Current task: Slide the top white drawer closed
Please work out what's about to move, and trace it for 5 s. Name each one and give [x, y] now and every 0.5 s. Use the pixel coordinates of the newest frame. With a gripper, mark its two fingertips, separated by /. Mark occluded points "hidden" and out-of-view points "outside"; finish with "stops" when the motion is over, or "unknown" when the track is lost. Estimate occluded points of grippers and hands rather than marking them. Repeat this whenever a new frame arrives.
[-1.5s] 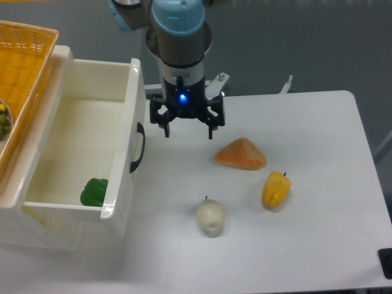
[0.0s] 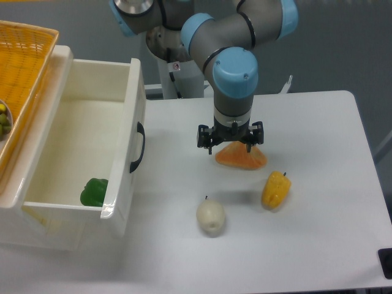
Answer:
top white drawer: [88, 143] [88, 143] [88, 143] [88, 143] [88, 143] [87, 143] [83, 143] [78, 144] [74, 144] [69, 144] [65, 144]
green bell pepper: [96, 194] [96, 194] [96, 194] [96, 194] [96, 194] [94, 194] [86, 195] [76, 195] [68, 195] [60, 194] [51, 192]
gripper: [246, 148]/[211, 150] [244, 148]/[210, 154] [236, 149]/[203, 158] [210, 158]/[176, 163] [197, 161]/[162, 163] [194, 161]/[160, 164] [189, 161]/[155, 163] [181, 161]/[146, 162] [174, 161]/[139, 161] [168, 161]/[133, 161] [158, 160]/[123, 160]

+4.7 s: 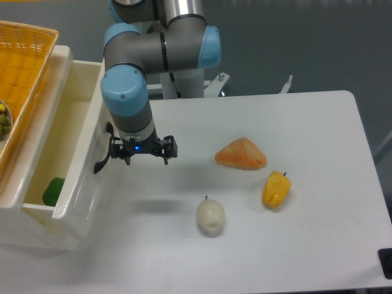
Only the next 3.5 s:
top white drawer: [68, 144] [63, 144] [58, 144] [56, 143] stops
green bell pepper: [58, 193] [47, 192] [37, 190] hidden hidden hidden hidden hidden
gripper: [164, 160]/[129, 161] [154, 160]/[119, 160] [144, 159]/[109, 159] [139, 158]/[104, 157] [134, 158]/[99, 157] [136, 158]/[101, 157] [184, 160]/[149, 159] [246, 150]/[209, 147]

